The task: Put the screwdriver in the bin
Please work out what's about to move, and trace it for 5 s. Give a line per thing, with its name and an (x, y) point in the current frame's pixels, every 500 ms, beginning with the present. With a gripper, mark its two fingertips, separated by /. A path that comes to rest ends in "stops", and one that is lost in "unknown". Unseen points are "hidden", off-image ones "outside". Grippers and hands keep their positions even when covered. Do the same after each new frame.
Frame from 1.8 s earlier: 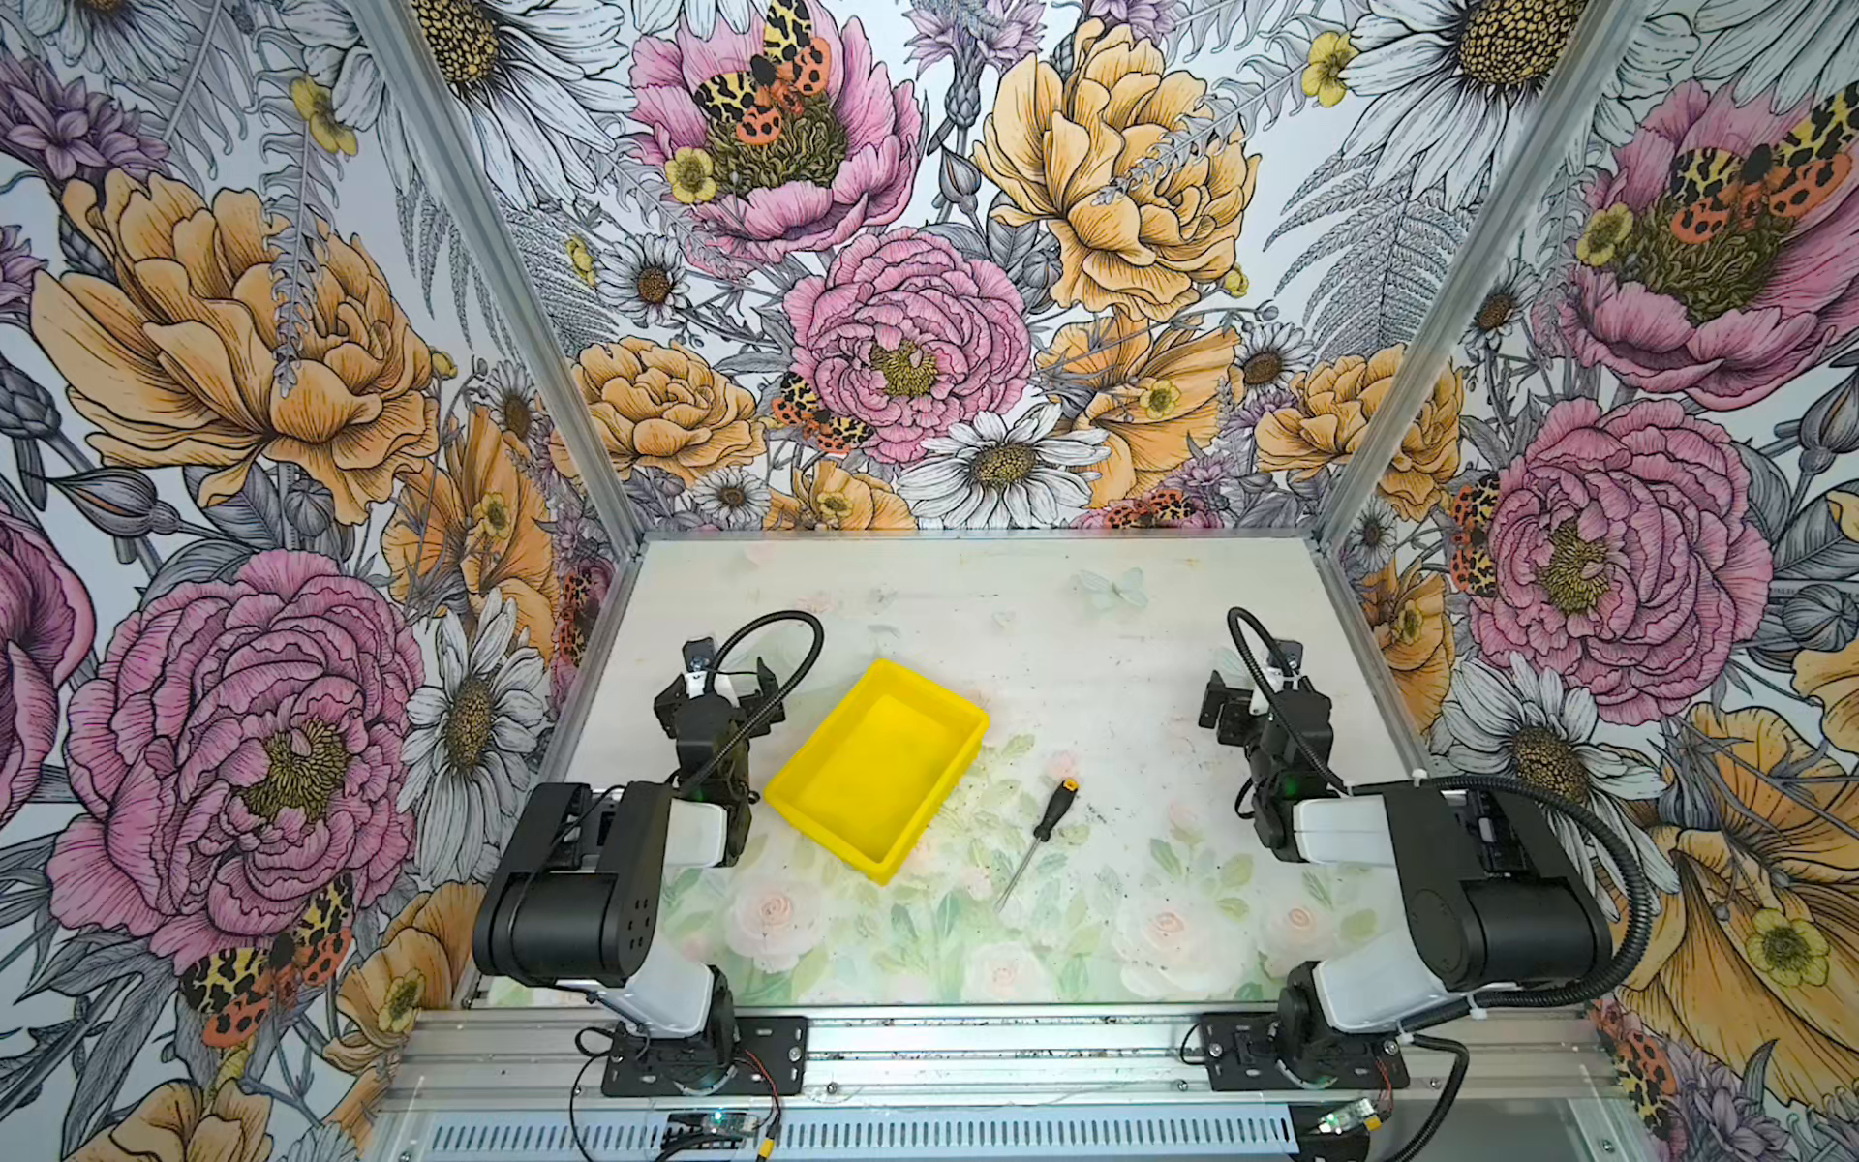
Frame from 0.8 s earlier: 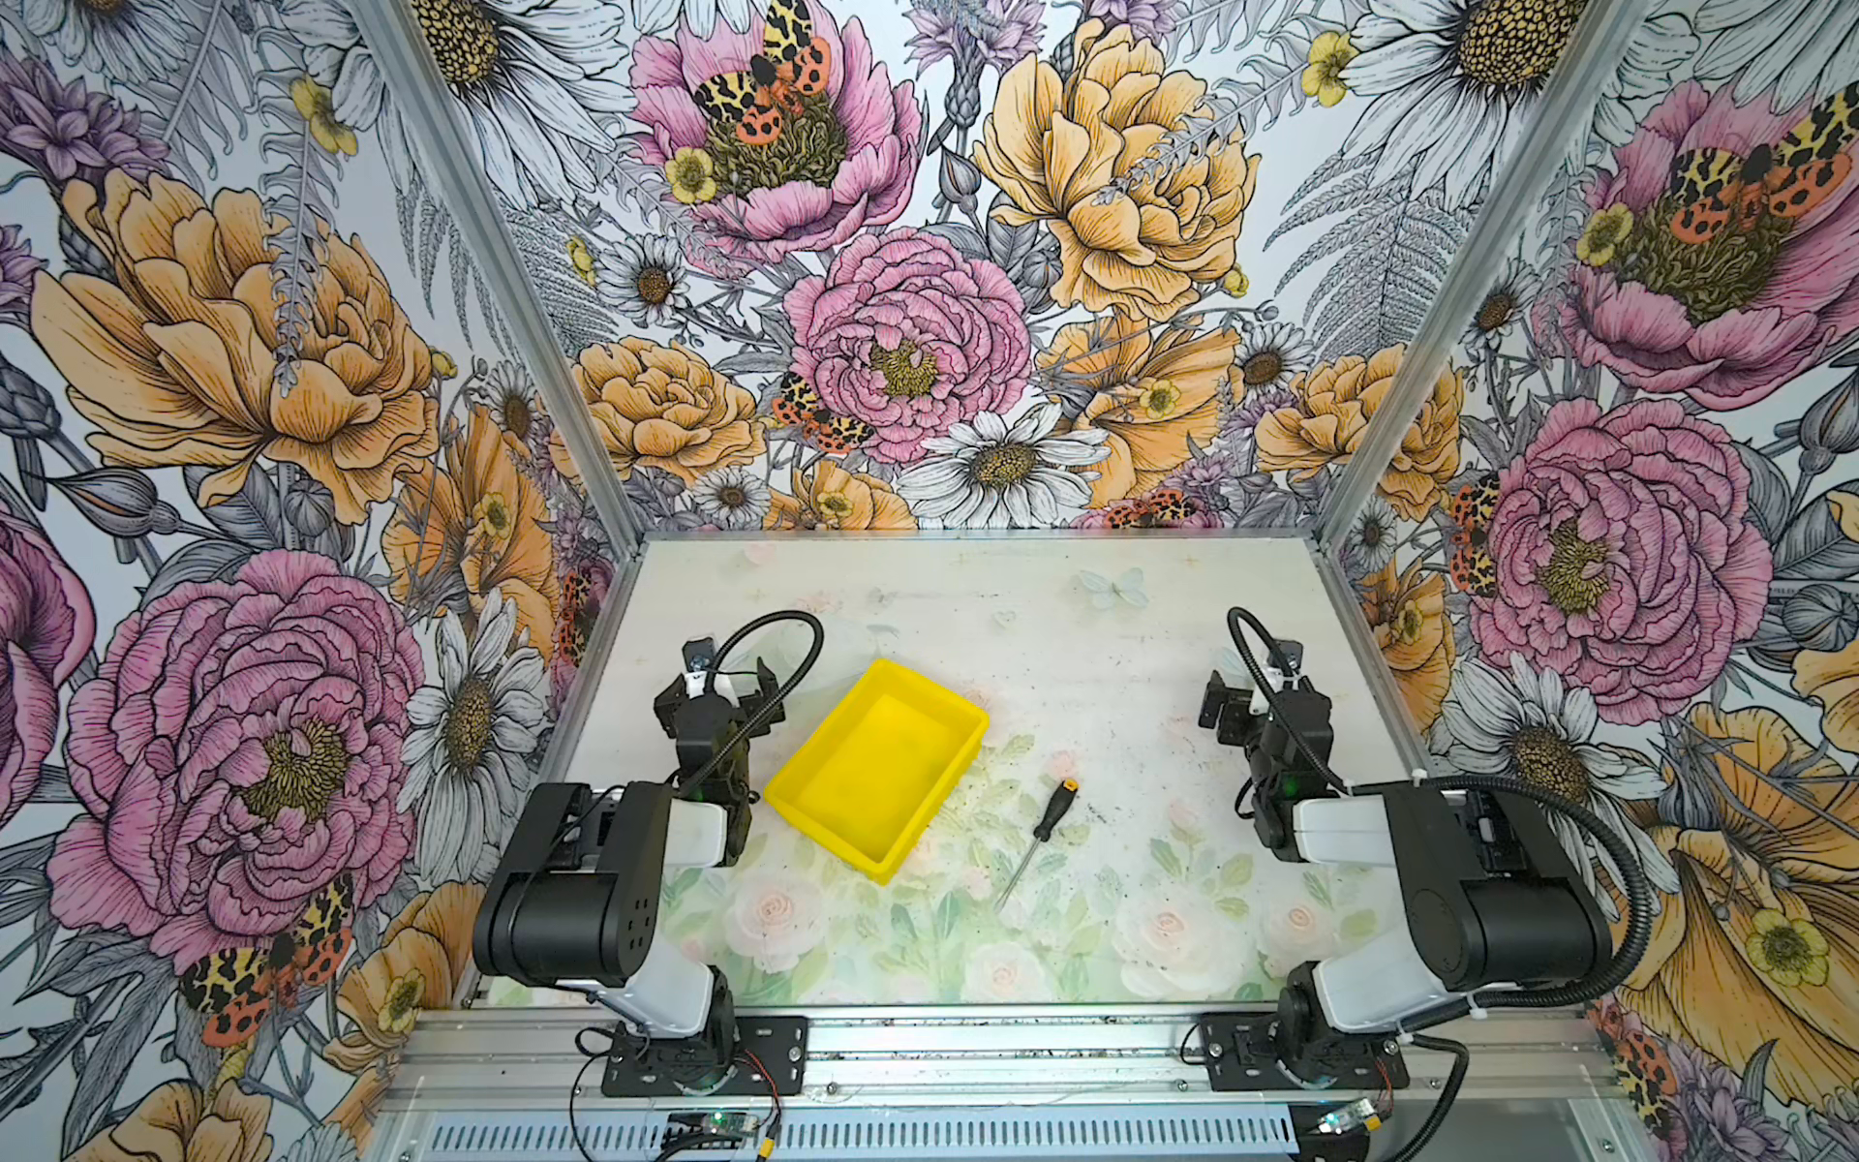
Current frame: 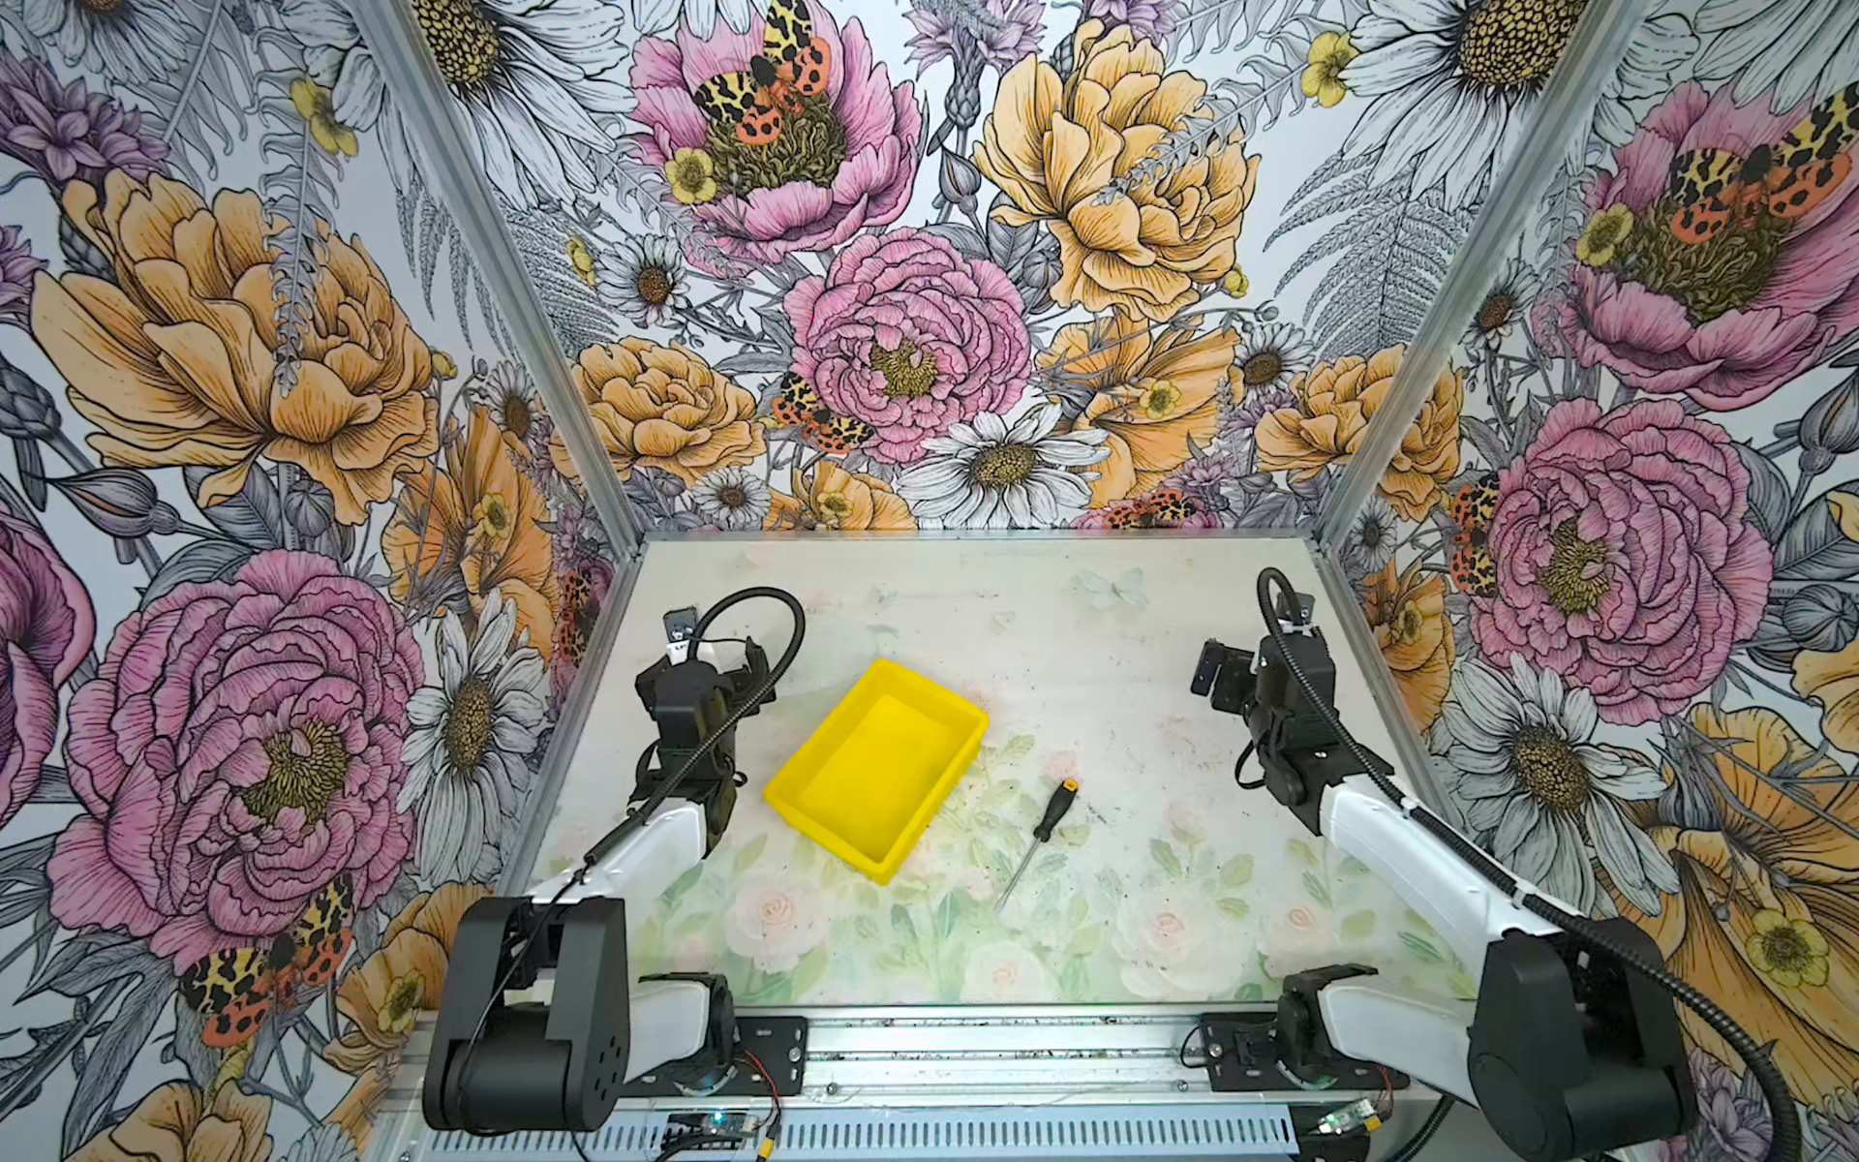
black-handled screwdriver: (1040, 837) (1040, 837) (1040, 837) (1040, 837) (1042, 839) (1047, 844) (1053, 850) (1051, 838) (1014, 772) stops
left gripper: (677, 651)/(752, 642) (762, 681)/(826, 671) (855, 747)/(912, 740) (871, 771)/(924, 774) (860, 777)/(914, 785) (837, 773)/(899, 780) (820, 771)/(887, 777) (820, 774)/(887, 780) (807, 770)/(875, 774) (794, 771)/(863, 772) (792, 778)/(863, 782)
right gripper: (1208, 645)/(1269, 648) (1159, 693)/(1212, 700) (1104, 777)/(1136, 761) (1059, 811)/(1091, 786) (1032, 824)/(1068, 801) (1035, 828)/(1065, 813) (1038, 832)/(1065, 824) (1034, 817)/(1064, 811) (1009, 749)/(1033, 741) stops

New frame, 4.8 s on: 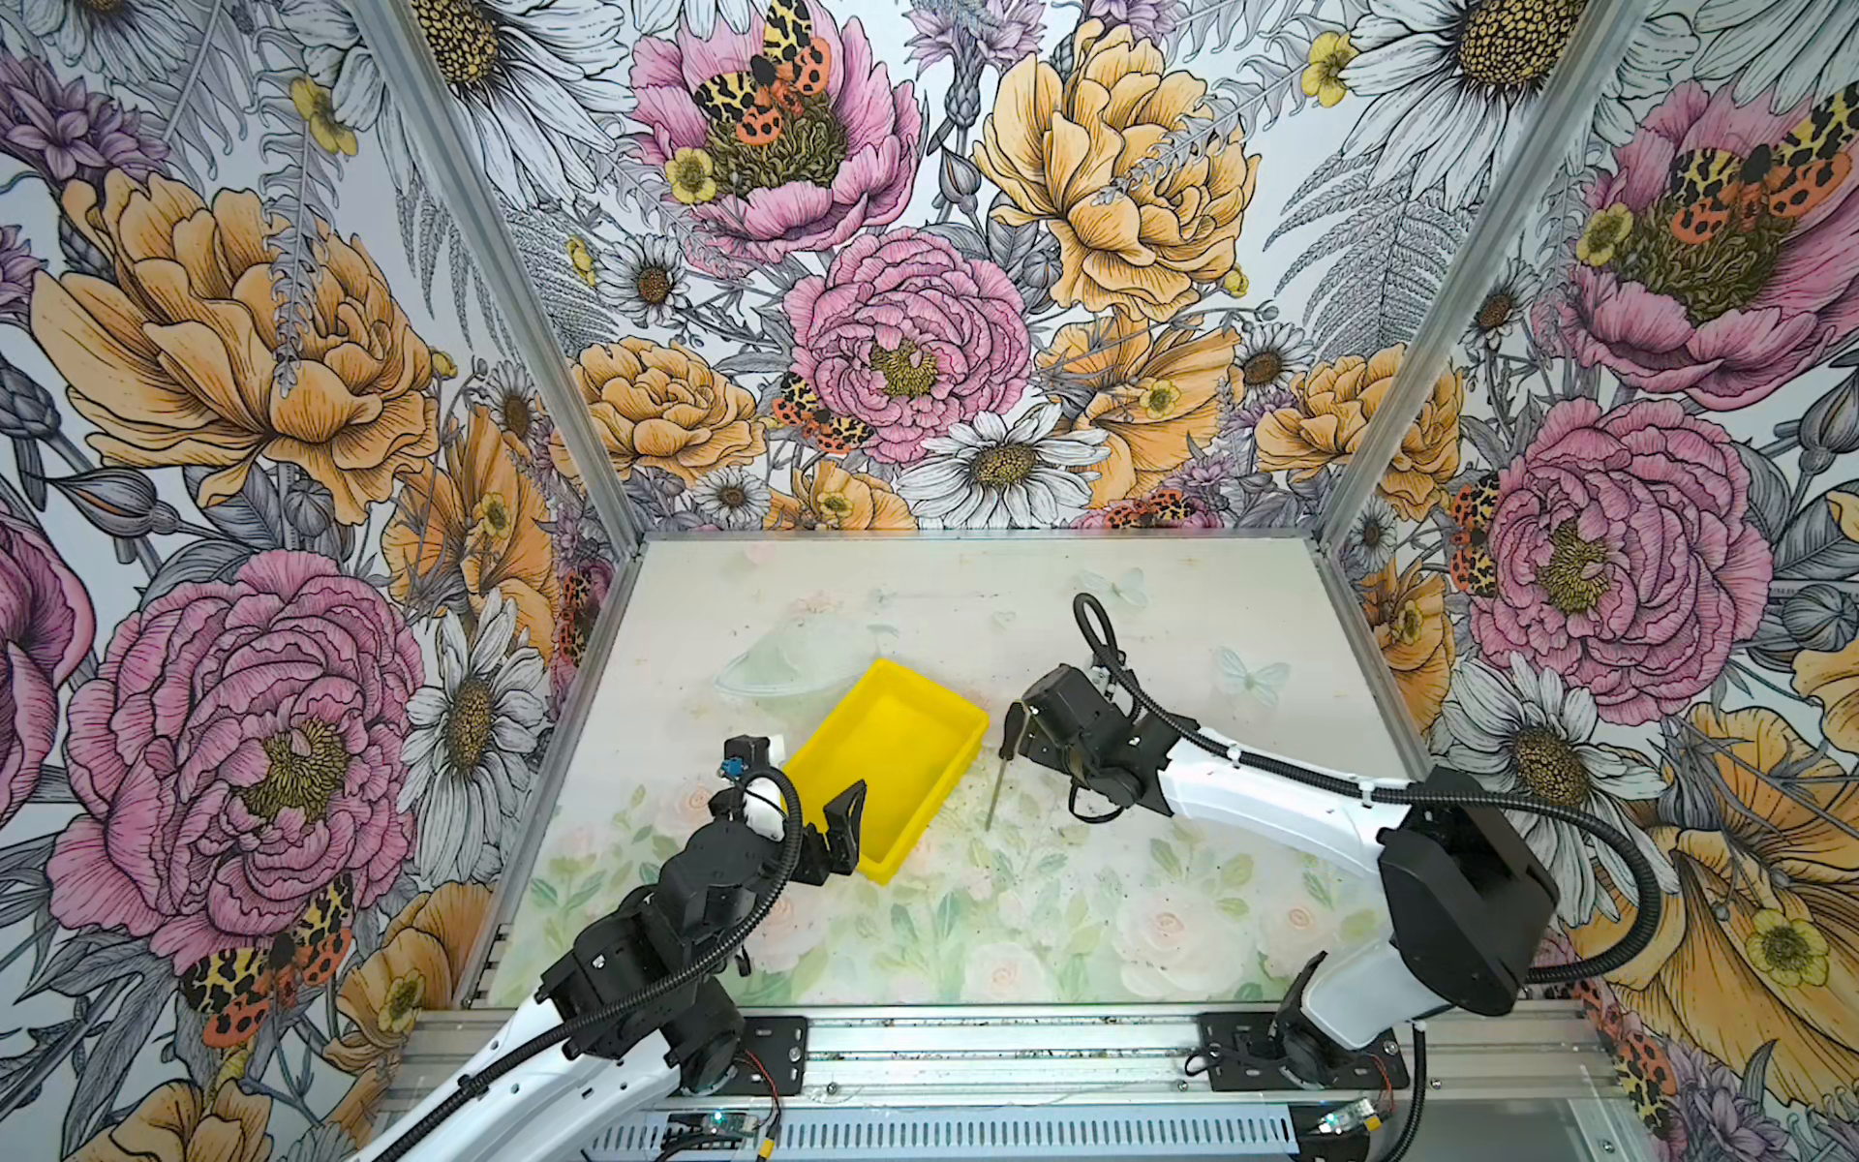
black-handled screwdriver: (1005, 761) (1005, 761) (1005, 761) (1010, 762) (1032, 769) (964, 761) (879, 762) (868, 770) stops
left gripper: (796, 776)/(866, 781) (784, 783)/(858, 784) (777, 787)/(852, 784) (773, 787)/(848, 784) (773, 787)/(848, 781) (772, 787)/(848, 781) (761, 788)/(839, 782) (755, 793)/(834, 787) (755, 793)/(834, 787) (757, 793)/(835, 787) (754, 777)/(830, 772)
right gripper: (1008, 741)/(1025, 726) (998, 738)/(1023, 734) (996, 738)/(1022, 735) (1004, 738)/(1027, 735) (1024, 743)/(1050, 740) (956, 729)/(979, 726) (874, 730)/(897, 727) (865, 744)/(889, 741) (854, 746)/(892, 746) (891, 727)/(919, 709) (1014, 722)/(1044, 694)

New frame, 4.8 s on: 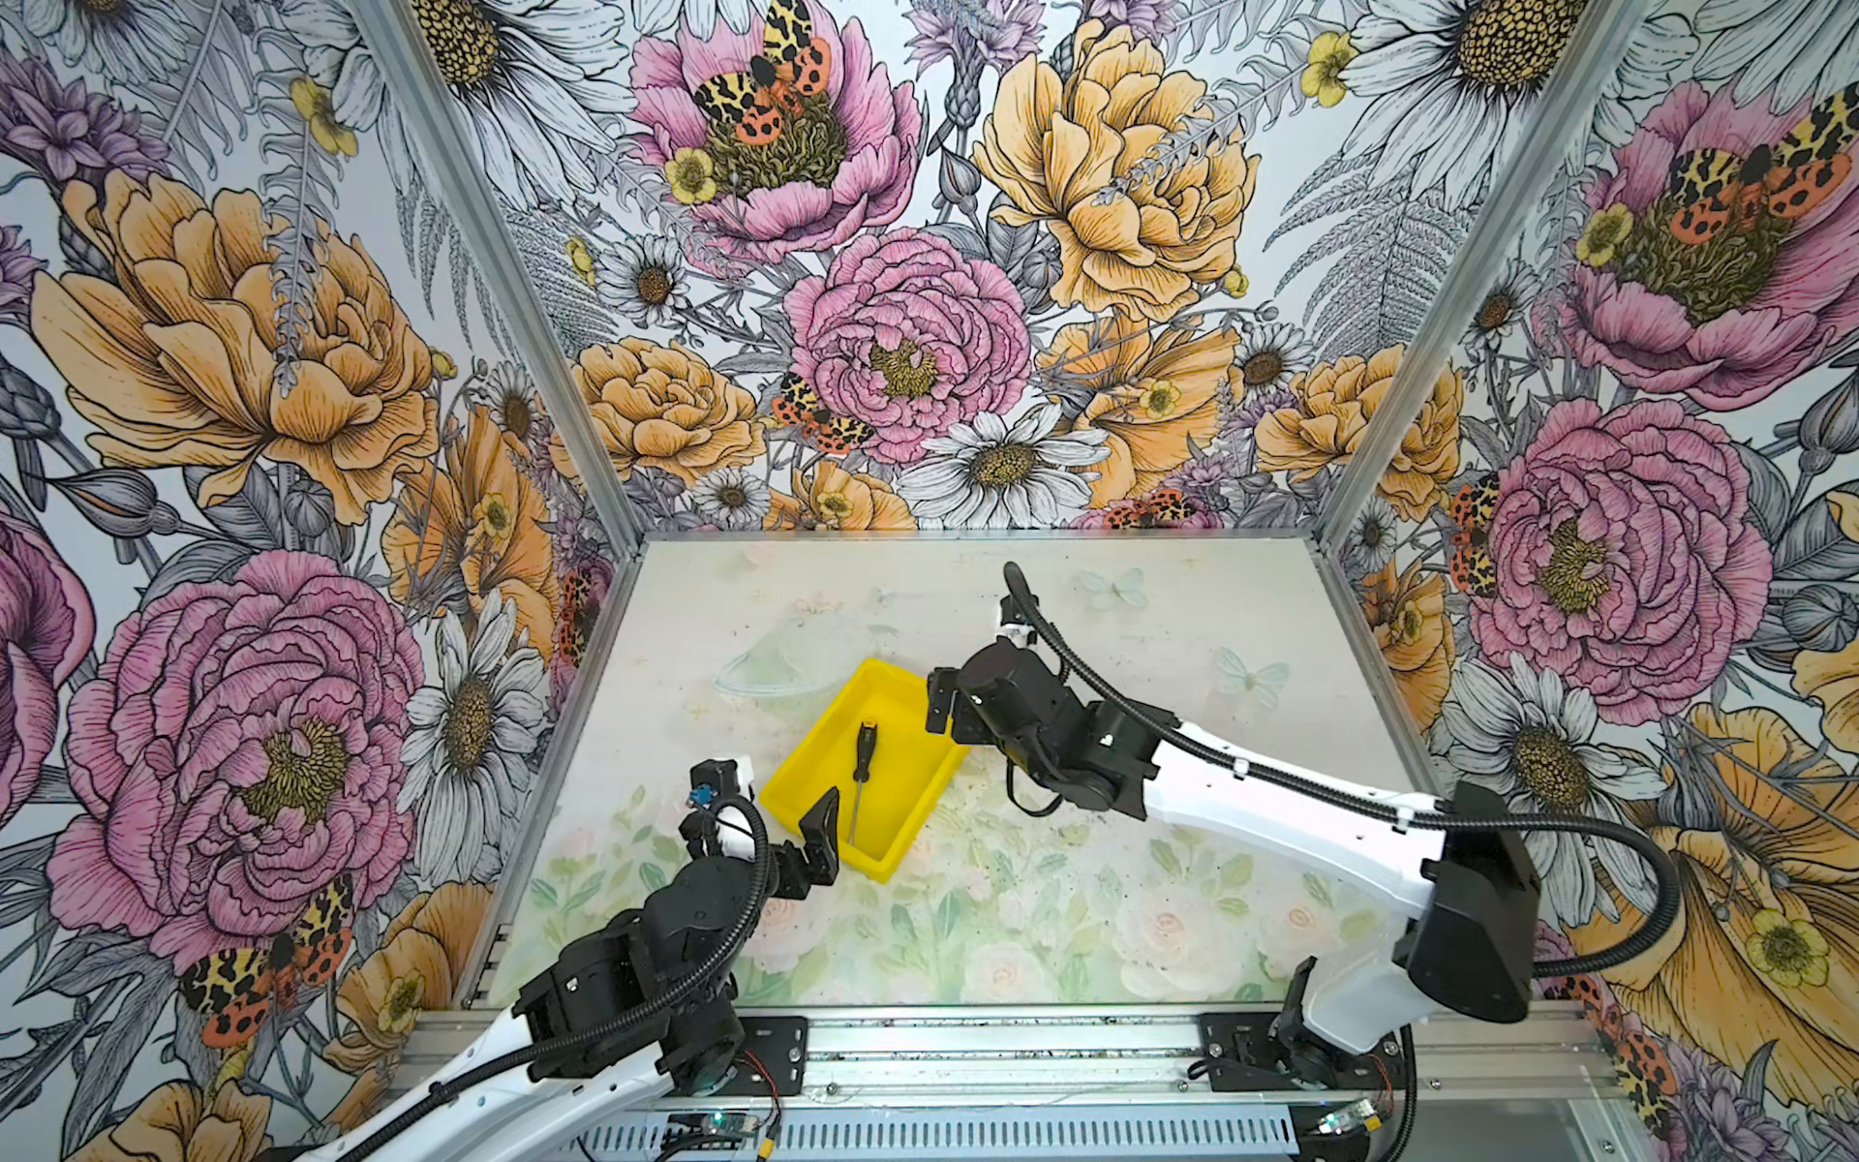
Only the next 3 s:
left gripper: (758, 793)/(837, 787) (750, 760)/(821, 754) (722, 710)/(789, 704) (710, 673)/(774, 673) stops
right gripper: (932, 715)/(950, 677) (1109, 730)/(1151, 714) (1241, 737)/(1302, 739) (1240, 715)/(1300, 718) (1233, 687)/(1292, 690) (1223, 676)/(1283, 679) (1217, 671)/(1278, 674)

